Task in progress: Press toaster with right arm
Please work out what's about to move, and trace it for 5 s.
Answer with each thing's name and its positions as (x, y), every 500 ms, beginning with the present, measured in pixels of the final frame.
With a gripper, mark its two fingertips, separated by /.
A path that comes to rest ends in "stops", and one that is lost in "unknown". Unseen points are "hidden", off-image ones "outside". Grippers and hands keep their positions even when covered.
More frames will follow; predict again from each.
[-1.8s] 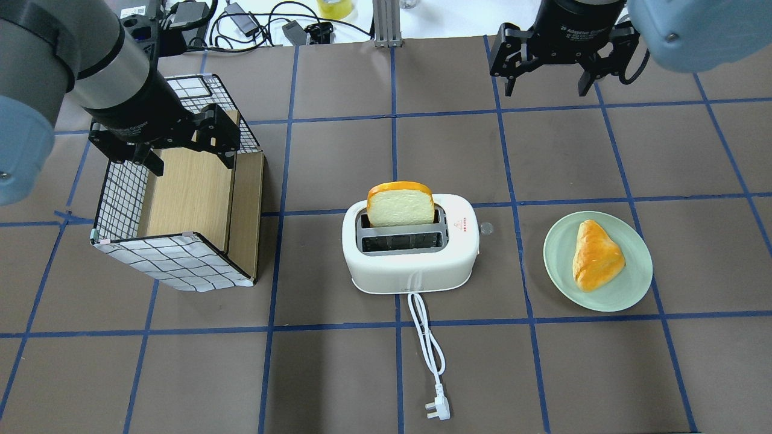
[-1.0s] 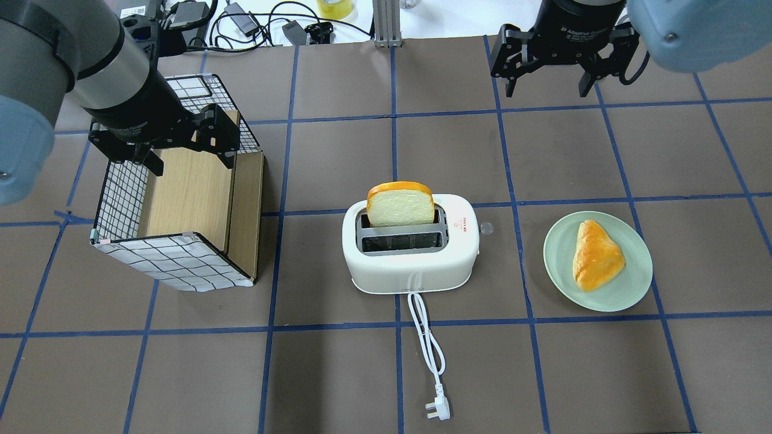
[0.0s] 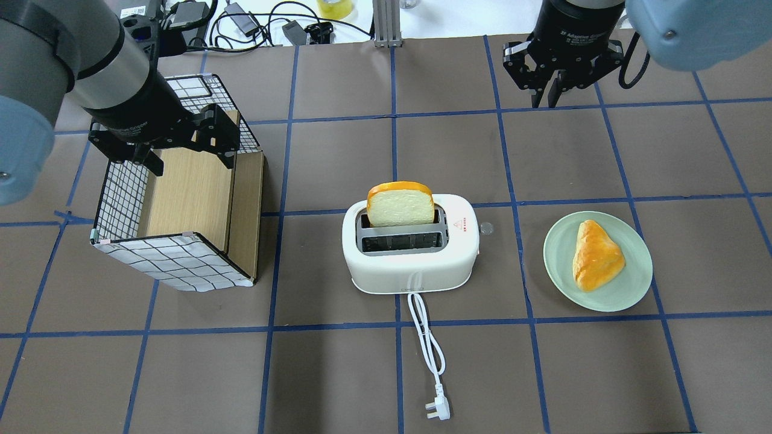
robot's right gripper: (535, 102)/(552, 102) (547, 104)/(547, 104) (528, 121)/(528, 121) (501, 146)/(501, 146) (493, 176)/(493, 176) (499, 206)/(500, 206) (494, 225)/(494, 225) (491, 228)/(491, 228) (490, 229)/(490, 230) (488, 231)/(488, 231) (487, 236)/(487, 236)

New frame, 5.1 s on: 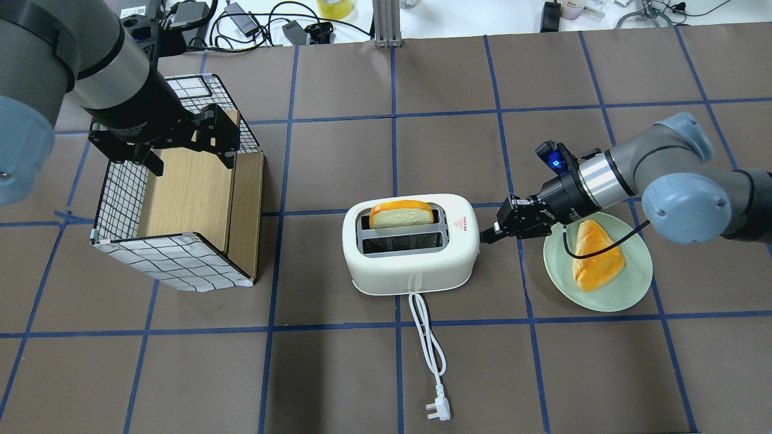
robot's right gripper: (486, 237)/(486, 237) (485, 240)/(485, 240) (486, 239)/(486, 239) (490, 230)/(490, 230) (509, 202)/(509, 202) (546, 164)/(547, 164) (579, 115)/(579, 115) (568, 97)/(568, 97) (564, 90)/(565, 90) (539, 82)/(585, 83) (526, 81)/(592, 81)

